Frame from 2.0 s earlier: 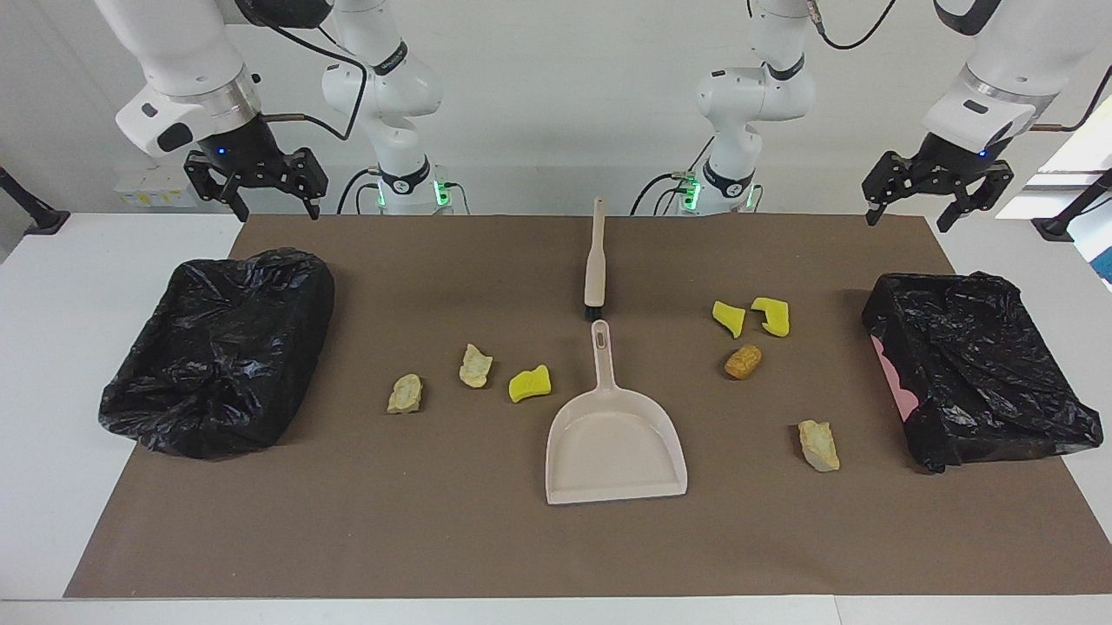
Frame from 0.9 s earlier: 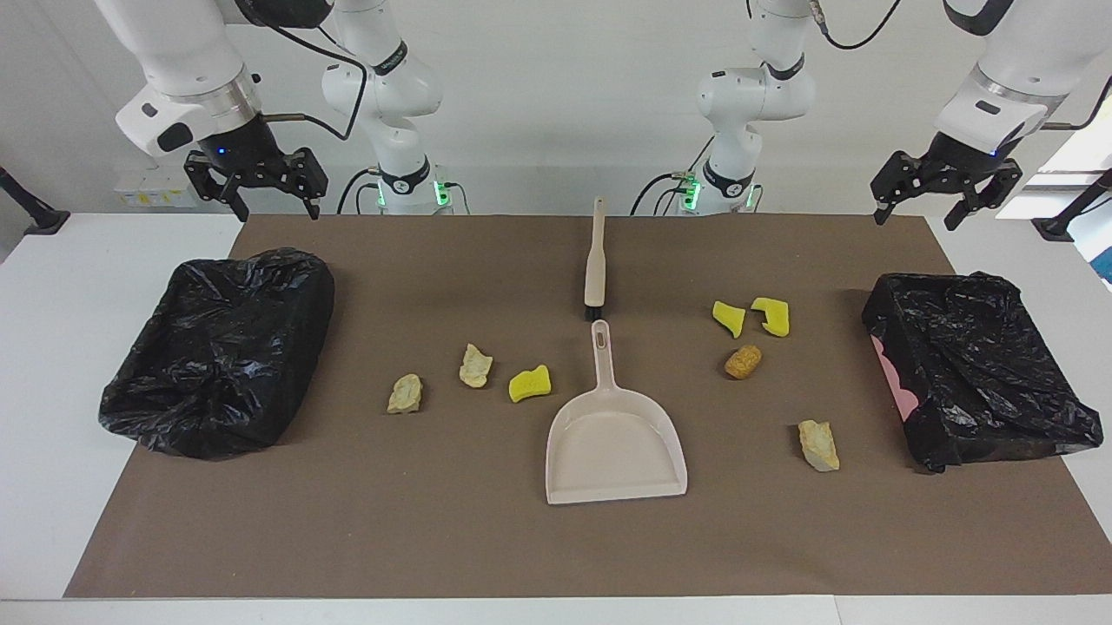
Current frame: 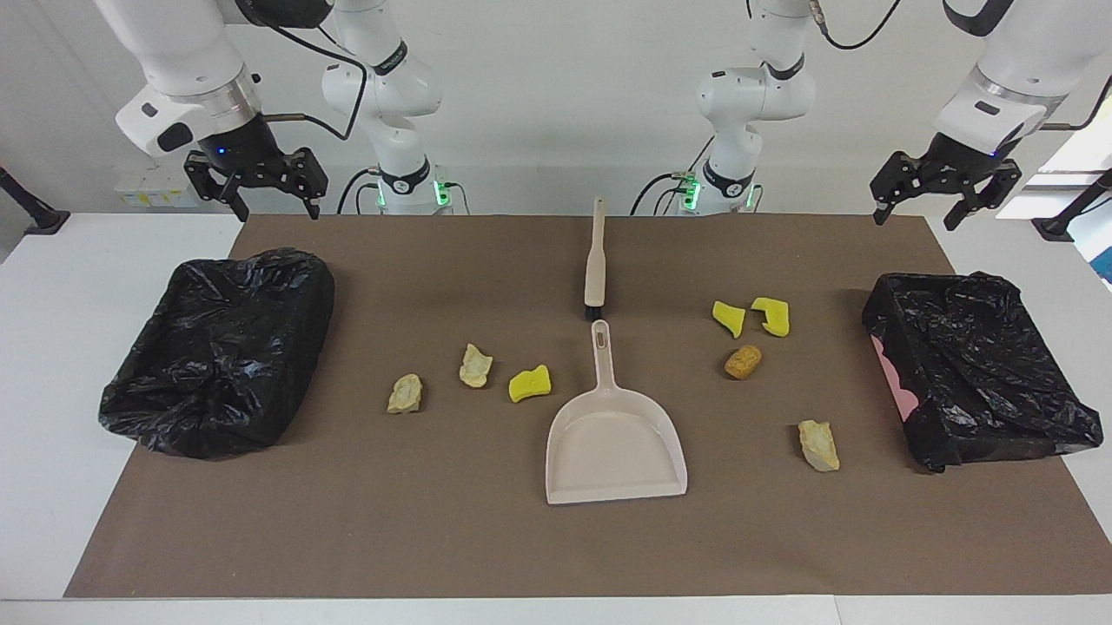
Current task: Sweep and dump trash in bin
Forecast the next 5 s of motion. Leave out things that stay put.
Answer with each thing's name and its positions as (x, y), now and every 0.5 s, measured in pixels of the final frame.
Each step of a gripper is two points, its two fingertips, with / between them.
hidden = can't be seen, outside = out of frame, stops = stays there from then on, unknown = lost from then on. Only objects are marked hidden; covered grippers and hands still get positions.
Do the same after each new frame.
robot's left gripper: (884, 218)/(949, 222) (884, 215)/(949, 219) (888, 215)/(953, 219) (873, 215)/(939, 220) (842, 212)/(908, 220) (830, 211)/(893, 220) (719, 213)/(773, 222) (639, 212)/(687, 222) (593, 214)/(635, 222) (582, 221)/(621, 229) (587, 228)/(613, 232)
robot's right gripper: (248, 218)/(314, 216) (248, 218)/(314, 216) (248, 218)/(314, 216) (247, 218)/(313, 216) (245, 218)/(311, 216) (252, 213)/(317, 211) (340, 272)/(402, 264) (457, 316)/(512, 308) (550, 340)/(602, 333) (577, 365)/(624, 357) (589, 365)/(617, 360)

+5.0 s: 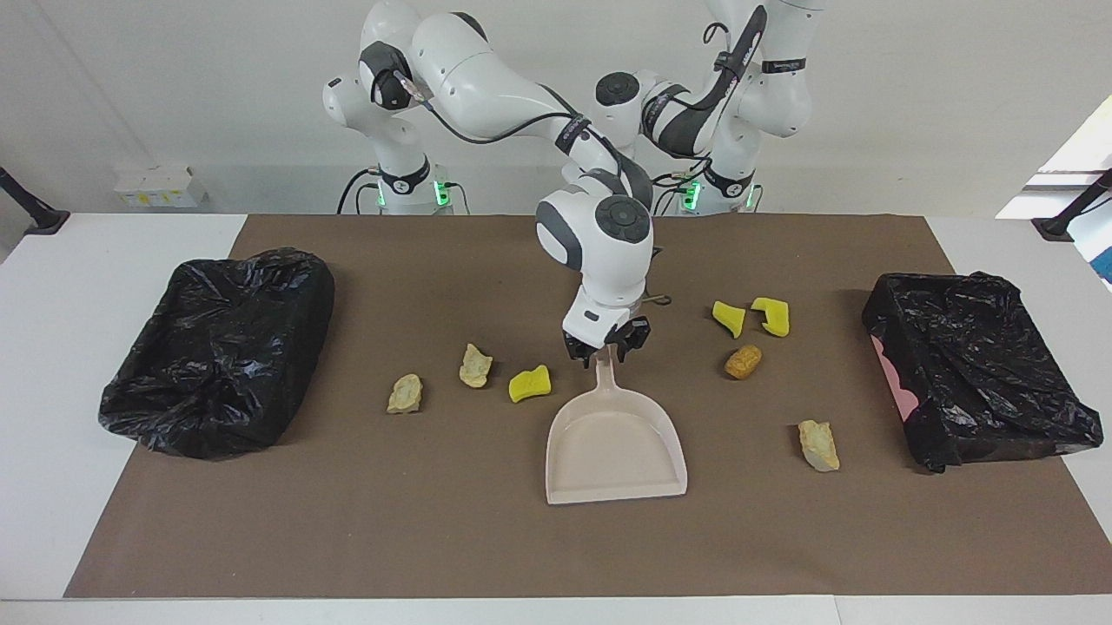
beige dustpan: (615, 436) (622, 436) (597, 452) (583, 444) (582, 409) (619, 379) (600, 361) (596, 352) (610, 345) stops
beige hand brush: hidden hidden hidden (660, 290) (760, 312) (809, 308) (813, 298) (798, 292) (757, 296) (722, 316) (673, 321)
yellow sponge wedge: (728, 318) (728, 318) (728, 318) (728, 318) (728, 318) (728, 318) (728, 318) (725, 318) (711, 322) (686, 336) (637, 327)
L-shaped yellow sponge piece: (771, 316) (771, 316) (771, 316) (771, 316) (771, 316) (771, 316) (771, 316) (766, 318) (743, 329) (713, 349) (659, 356)
brown bread roll: (742, 361) (742, 361) (742, 361) (742, 361) (742, 361) (742, 361) (742, 361) (742, 361) (740, 366) (730, 387) (724, 398)
robot's left gripper: (587, 228)/(613, 232) (590, 226)/(612, 229) (599, 226)/(610, 228) (654, 244)/(666, 244) (744, 264)/(756, 262) (779, 258)/(791, 254) (777, 247)/(788, 243) (766, 239)/(776, 234) (721, 260)/(731, 257) (673, 284)/(684, 281) (630, 272)/(641, 271)
robot's right gripper: (589, 365)/(617, 360) (593, 364)/(609, 362) (574, 373)/(591, 370) (527, 370)/(543, 363) (511, 354)/(523, 342) (551, 350)/(557, 336) (526, 350)/(526, 335) (533, 345)/(533, 331) stops

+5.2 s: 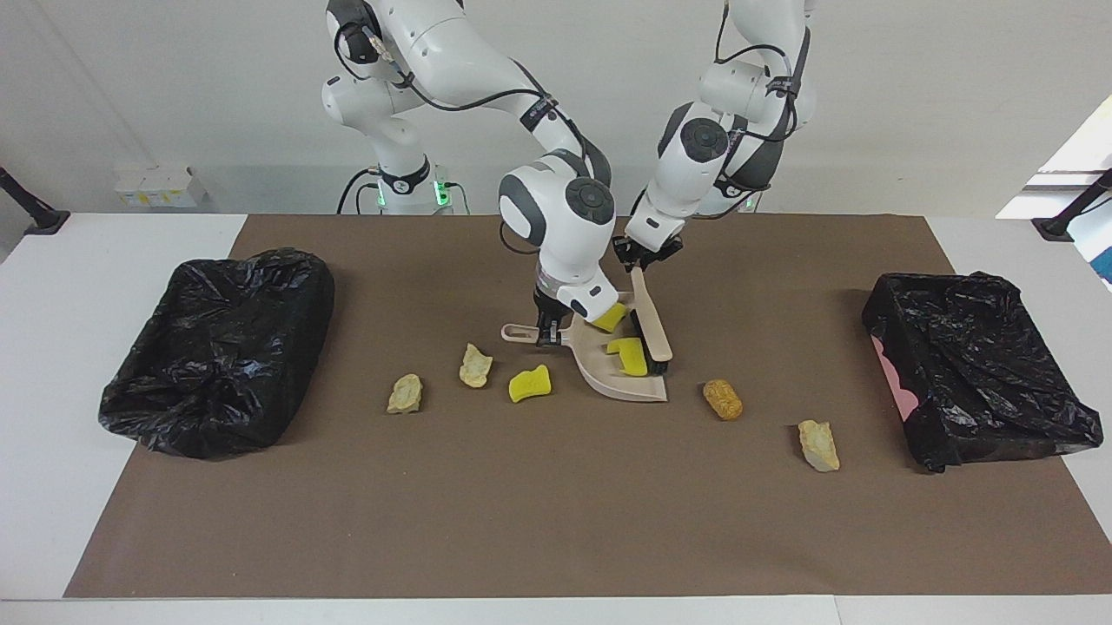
beige dustpan: (610, 345) (609, 350) (606, 351) (605, 351) (604, 351) (603, 351) (603, 353) (604, 355) (598, 358) (587, 361) (551, 371)
beige hand brush: (648, 318) (713, 344) (805, 376) (870, 407) (824, 399) (768, 385) (714, 361) (670, 343) (664, 336) (669, 334) (674, 323)
yellow sponge wedge: (608, 316) (608, 321) (606, 322) (605, 321) (604, 321) (603, 321) (603, 323) (604, 325) (593, 327) (583, 331) (545, 336)
L-shaped yellow sponge piece: (627, 354) (625, 360) (623, 362) (620, 361) (619, 361) (619, 361) (618, 362) (610, 360) (598, 362) (587, 367) (548, 378)
brown bread roll: (723, 399) (723, 399) (723, 399) (723, 399) (719, 397) (709, 390) (664, 360) (640, 335) (624, 336) (615, 339) (578, 345)
large pale bread chunk: (818, 444) (818, 444) (818, 444) (818, 444) (781, 427) (738, 406) (688, 380) (647, 364) (636, 370) (625, 375) (590, 383)
robot's left gripper: (628, 269)/(639, 268) (698, 293)/(710, 293) (798, 325)/(811, 326) (864, 350)/(879, 352) (844, 356)/(858, 361) (788, 336)/(800, 342) (721, 310)/(732, 315) (669, 291)/(681, 294) (655, 284)/(667, 285) (671, 282)/(683, 282) (659, 273)/(671, 272)
robot's right gripper: (542, 346)/(542, 332) (542, 345)/(543, 332) (540, 338)/(541, 325) (538, 337)/(539, 324) (538, 336)/(538, 323) (536, 337)/(537, 324) (536, 340)/(538, 327) (536, 343)/(537, 330) (527, 347)/(529, 334) (514, 357)/(515, 343) (471, 374)/(472, 359)

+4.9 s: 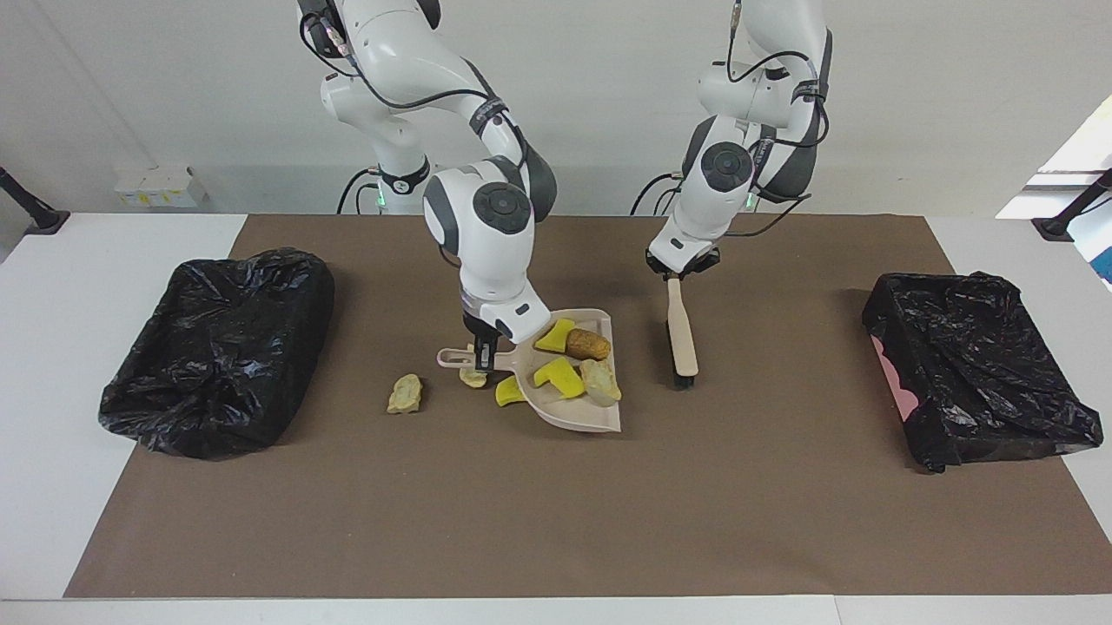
beige dustpan: (561, 370) (483, 374) (361, 362) (221, 330) (154, 299) (143, 294) (126, 283) (165, 288) (248, 308) (356, 341) (414, 359)
beige hand brush: (679, 328) (645, 290) (618, 258) (609, 252) stops
yellow sponge wedge: (554, 335) (481, 338) (366, 325) (230, 295) (163, 264) (164, 265) (190, 276) (187, 288) (181, 300) stops
L-shaped yellow sponge piece: (558, 377) (479, 382) (354, 369) (209, 336) (141, 305) (136, 300) (156, 301) (171, 310) (188, 320) stops
brown bread roll: (587, 344) (514, 347) (399, 335) (263, 304) (197, 278) (201, 285) (239, 293) hidden hidden (247, 292) (247, 292)
large pale bread chunk: (599, 382) (522, 388) (396, 378) (251, 346) (185, 319) (181, 322) (210, 332) (220, 338) stops
robot's left gripper: (664, 276)/(676, 276) (624, 241)/(635, 240) (598, 214)/(609, 214) (591, 215)/(603, 214) (597, 229)/(637, 229) (655, 246)/(703, 252) (779, 216)/(840, 223) (838, 199)/(903, 205) (845, 197)/(912, 206) stops
robot's right gripper: (480, 372)/(481, 357) (396, 373)/(400, 356) (270, 364)/(277, 347) (112, 318)/(122, 302) (22, 272)/(33, 256) (46, 259)/(57, 244) outside (19, 235)/(29, 219) (148, 277)/(157, 263) (269, 312)/(279, 298) (380, 317)/(392, 306)

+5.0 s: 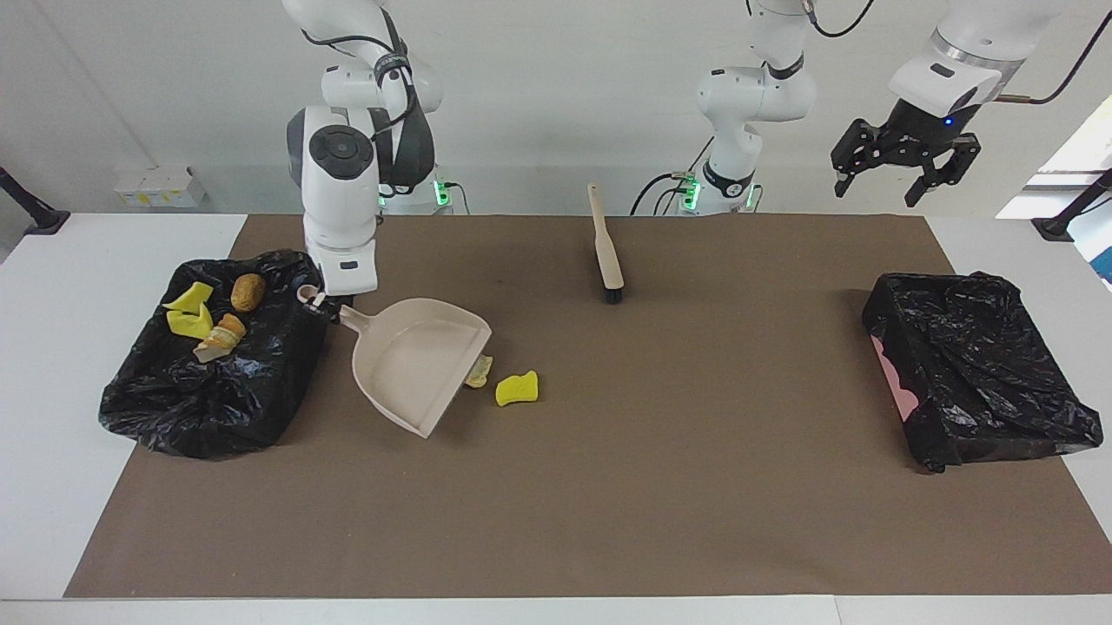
beige dustpan: (414, 359) (501, 378) (555, 394) (597, 412) (610, 408) stops
beige hand brush: (606, 250) (606, 250) hidden hidden hidden hidden (606, 250) (606, 250) (606, 250) (605, 250) (565, 260)
robot's left gripper: (844, 191)/(909, 199) (845, 191)/(910, 199) (844, 191)/(910, 199) (844, 191)/(910, 199) (844, 191)/(910, 199) (843, 191)/(909, 199) (830, 201)/(896, 210) (746, 253)/(808, 263) (666, 295)/(721, 303) (598, 328)/(648, 332) (591, 333)/(637, 337)
robot's right gripper: (380, 317)/(392, 306) (459, 310)/(475, 304) (548, 326)/(564, 325) (586, 341)/(603, 341) (595, 333)/(618, 333) (582, 306)/(631, 304) (590, 249)/(634, 244) (581, 225)/(620, 218) (580, 213)/(611, 210) (592, 215)/(602, 214) (564, 216)/(575, 216)

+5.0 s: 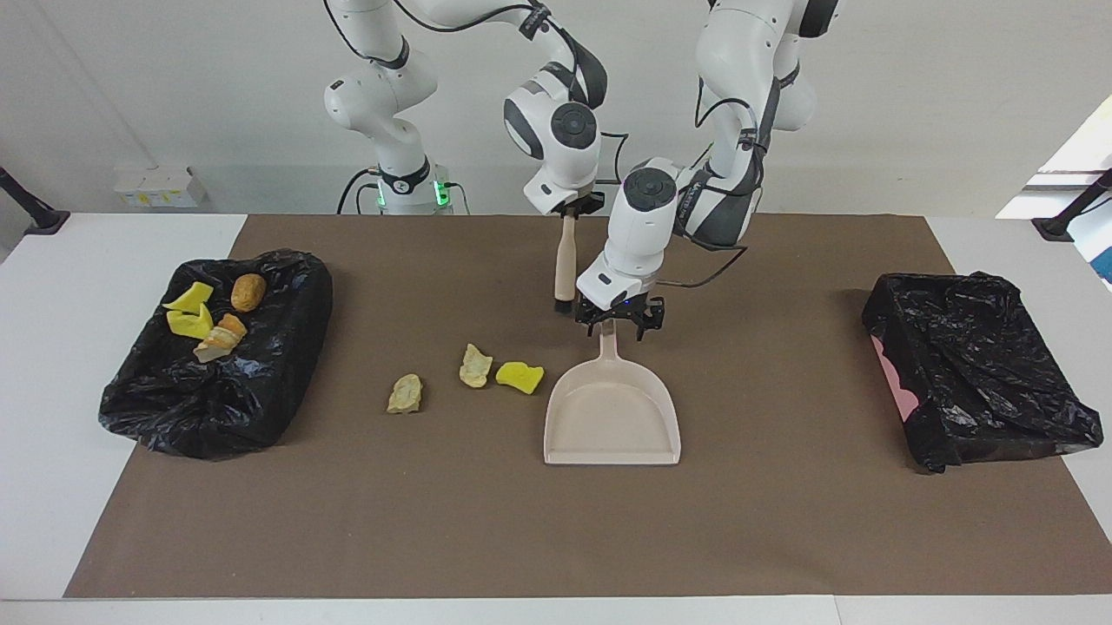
beige dustpan: (612, 406) (612, 408) (622, 405) (640, 389) (643, 375) (638, 365) (634, 358) (624, 345) stops
beige hand brush: (565, 260) (507, 286) (438, 327) (375, 363) (377, 376) (420, 374) (474, 367) (574, 358) (581, 357) (559, 348) (507, 332)
curved yellow sponge piece: (520, 377) (520, 377) (520, 377) (520, 377) (520, 377) (522, 376) (552, 368) (625, 348) (635, 344) stops
small pale bread chunk: (474, 366) (474, 366) (474, 366) (474, 366) (474, 366) (477, 365) (506, 352) (563, 326) stops
small pale bread chunk: (405, 394) (405, 394) (405, 394) (405, 394) (414, 392) (444, 385) (494, 380) (594, 372) (607, 373) stops
robot's left gripper: (591, 333)/(637, 337) (606, 339)/(622, 340) (633, 340)/(648, 343) (681, 322)/(695, 330) (698, 321)/(707, 332) (697, 316)/(705, 328) (687, 313)/(694, 325) stops
robot's right gripper: (564, 216)/(575, 216) (517, 236)/(529, 238) (454, 275)/(467, 277) (357, 309)/(371, 310) (372, 325)/(385, 325) (442, 319)/(454, 318) (516, 313)/(528, 312) (566, 305)/(578, 303) (568, 305)/(580, 303) (514, 289)/(527, 287) (514, 278)/(525, 277)

